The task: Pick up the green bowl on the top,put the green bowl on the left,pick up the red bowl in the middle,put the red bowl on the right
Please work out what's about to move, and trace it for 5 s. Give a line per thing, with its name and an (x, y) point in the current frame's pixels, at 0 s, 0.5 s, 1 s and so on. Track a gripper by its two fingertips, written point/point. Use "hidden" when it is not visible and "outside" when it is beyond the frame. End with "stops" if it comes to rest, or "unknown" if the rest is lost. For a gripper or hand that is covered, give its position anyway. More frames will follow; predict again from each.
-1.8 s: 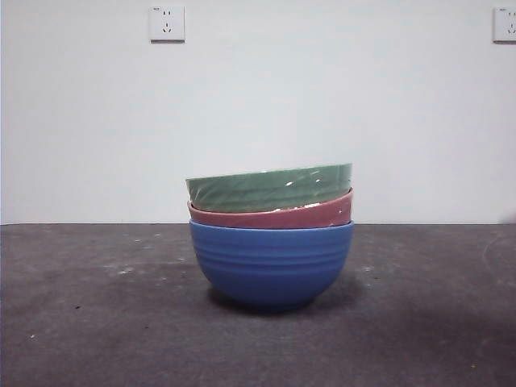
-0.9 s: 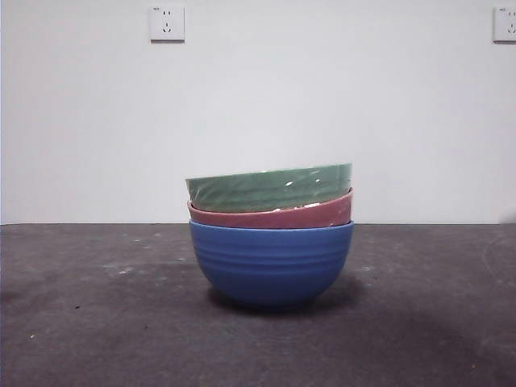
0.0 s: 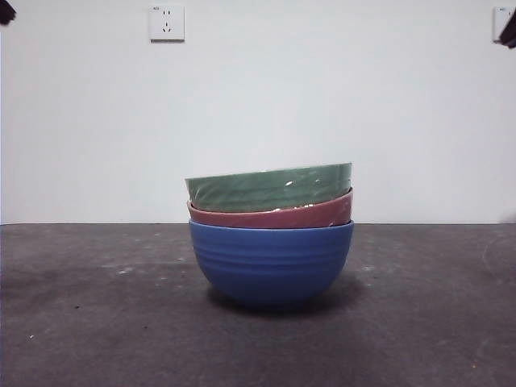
green bowl: (270, 212) (270, 212) (270, 212) (269, 211) (261, 167) (175, 126) (91, 179) (98, 258) stops
red bowl: (271, 235) (271, 235) (271, 235) (271, 233) (274, 231) (277, 231) (277, 231) (277, 231) (277, 231) (280, 229) (295, 151)
left gripper: (0, 56)/(12, 19) (116, 95)/(158, 56) (157, 155)/(190, 131) (191, 197)/(213, 189) (189, 145)/(201, 146) (97, 96)/(111, 96) (18, 149)/(31, 150) (31, 213)/(54, 211) (19, 144)/(77, 135) outside outside
right gripper: (504, 44)/(514, 81) (472, 56)/(514, 92) (472, 57)/(514, 92) (472, 57)/(514, 93) (472, 57)/(514, 93) (472, 57)/(514, 93) (472, 57)/(514, 93) (449, 57)/(493, 92) (361, 90)/(402, 116) (333, 197)/(358, 195) (353, 127)/(363, 125)

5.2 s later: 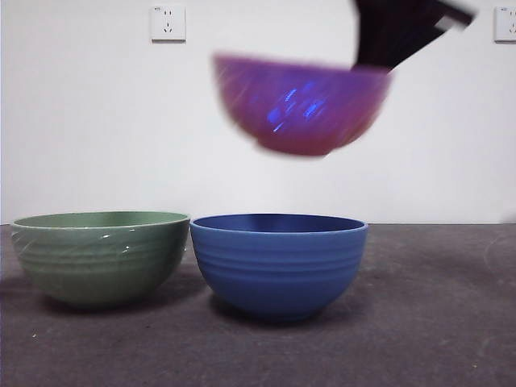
red bowl: (302, 105) (467, 171) (439, 235) (429, 259) stops
right gripper: (362, 83)/(372, 81) outside (464, 203)/(500, 206) (453, 146)/(488, 151) outside outside outside outside outside outside outside

